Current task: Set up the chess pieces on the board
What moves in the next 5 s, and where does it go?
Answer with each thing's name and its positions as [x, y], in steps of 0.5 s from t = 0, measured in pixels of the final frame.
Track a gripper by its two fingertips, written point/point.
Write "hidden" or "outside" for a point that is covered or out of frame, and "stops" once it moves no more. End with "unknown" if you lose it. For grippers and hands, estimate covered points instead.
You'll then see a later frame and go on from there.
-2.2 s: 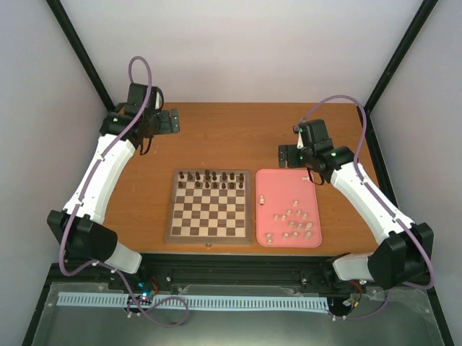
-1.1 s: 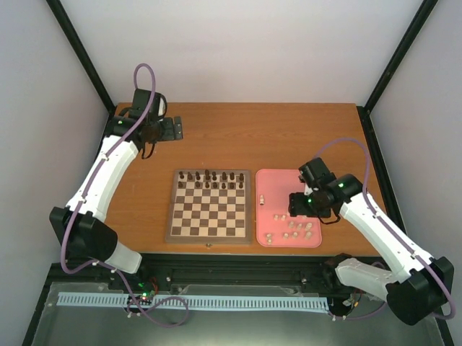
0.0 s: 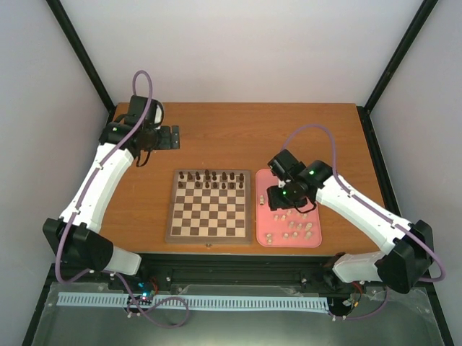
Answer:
robot's left gripper: [148, 139]/[178, 138] [149, 149]/[178, 147] [151, 149]/[179, 147] [152, 153]/[180, 152] [152, 155]/[180, 153] [151, 155]/[179, 153] [150, 155]/[178, 153] [150, 157]/[178, 155] [150, 159]/[178, 157] [156, 160]/[183, 156] [151, 148]/[179, 140]
robot's right gripper: [270, 204]/[286, 202] [281, 192]/[295, 193] [286, 178]/[298, 178] [267, 189]/[279, 188] [258, 198]/[269, 196] [258, 198]/[266, 197] [259, 197]/[264, 196] [261, 198]/[262, 197] [252, 177]/[253, 176] [229, 188]/[230, 188] [203, 201]/[205, 199]

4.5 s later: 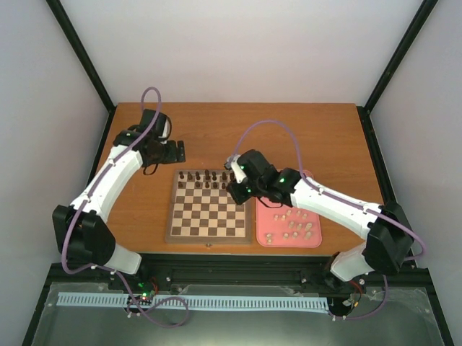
robot's left gripper: [156, 159]/[183, 155] [151, 148]/[179, 140] [149, 157]/[176, 149] [144, 161]/[173, 154] [143, 166]/[171, 159] [143, 172]/[171, 164] [142, 172]/[170, 165] [142, 173]/[170, 165] [144, 170]/[172, 163] [145, 174]/[173, 167] [143, 174]/[172, 167]
robot's right gripper: [228, 188]/[229, 188] [203, 202]/[204, 200] [189, 211]/[190, 210] [176, 220]/[177, 219] [173, 229]/[174, 227] [175, 228]/[176, 227] [177, 229]/[180, 226] [176, 231]/[183, 222] [193, 210]/[204, 200] [222, 224]/[231, 214] [208, 239]/[216, 227]

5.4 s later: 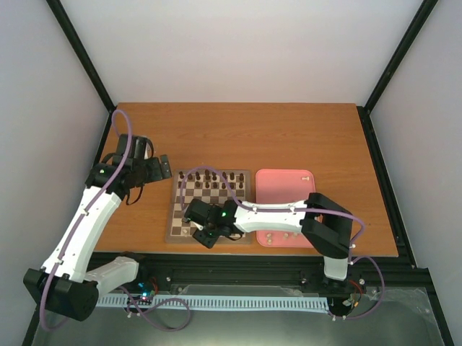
robot's left gripper: [140, 173]/[168, 166] [138, 173]/[167, 166] [137, 173]/[167, 167] [137, 175]/[167, 169] [139, 176]/[168, 171] [144, 178]/[172, 173] [148, 177]/[175, 173] stops
robot's right gripper: [199, 240]/[206, 228] [190, 238]/[197, 227] [187, 235]/[195, 224] [190, 236]/[198, 225] [219, 210]/[230, 201] [280, 176]/[287, 175] [285, 187]/[291, 186] [291, 200]/[298, 199] [294, 202]/[298, 202] [294, 203]/[297, 202] [281, 183]/[283, 183]

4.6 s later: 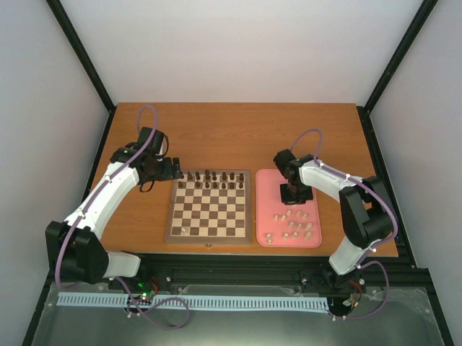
white chess pawn: [295, 203] hidden hidden hidden hidden hidden hidden hidden hidden hidden [177, 220]
robot's left gripper: [150, 176]/[178, 172] [150, 173]/[177, 169] [116, 146]/[148, 135] [107, 136]/[138, 123] [103, 142]/[135, 129] [104, 141]/[136, 130] [107, 142]/[139, 132] stops
robot's right gripper: [295, 203]/[297, 202] [270, 181]/[272, 181] [213, 191]/[215, 190] [185, 212]/[186, 211] [177, 222]/[179, 220] [176, 220]/[177, 218] [176, 220]/[177, 219] [176, 223]/[180, 218] [172, 225]/[180, 216] [171, 226]/[178, 217] [174, 203]/[185, 193]

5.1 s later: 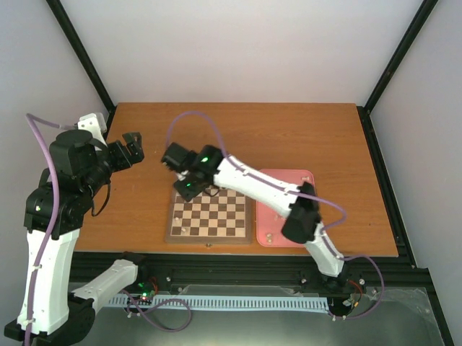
robot's left gripper: [107, 145]/[140, 134] [116, 147]/[149, 138] [129, 157]/[160, 150] [137, 107]/[165, 93] [145, 99]/[168, 78] [154, 101]/[175, 81] [160, 119]/[183, 104] [163, 122]/[186, 107] [164, 123]/[187, 109] [164, 136]/[187, 122] [153, 138]/[177, 125]
robot's right gripper: [183, 195]/[195, 186] [260, 195]/[272, 192] [273, 202]/[284, 202] [277, 204]/[288, 205] [277, 204]/[288, 204] [278, 205]/[289, 205] [281, 210]/[292, 211] [285, 212]/[294, 212] [289, 213]/[291, 213] [278, 190]/[280, 189] [222, 201]/[225, 200]

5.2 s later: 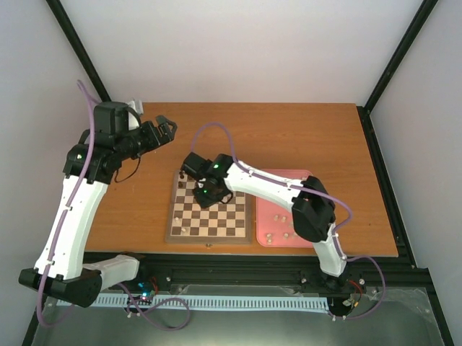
robot's right gripper: [206, 202]/[208, 201] [190, 217]/[192, 215] [187, 219]/[188, 218] [186, 223]/[188, 221] [184, 225]/[190, 220] [185, 219]/[193, 213] [248, 205]/[257, 201] [270, 215]/[279, 213] [269, 215]/[278, 213] [272, 218]/[279, 217] [275, 219]/[278, 219]

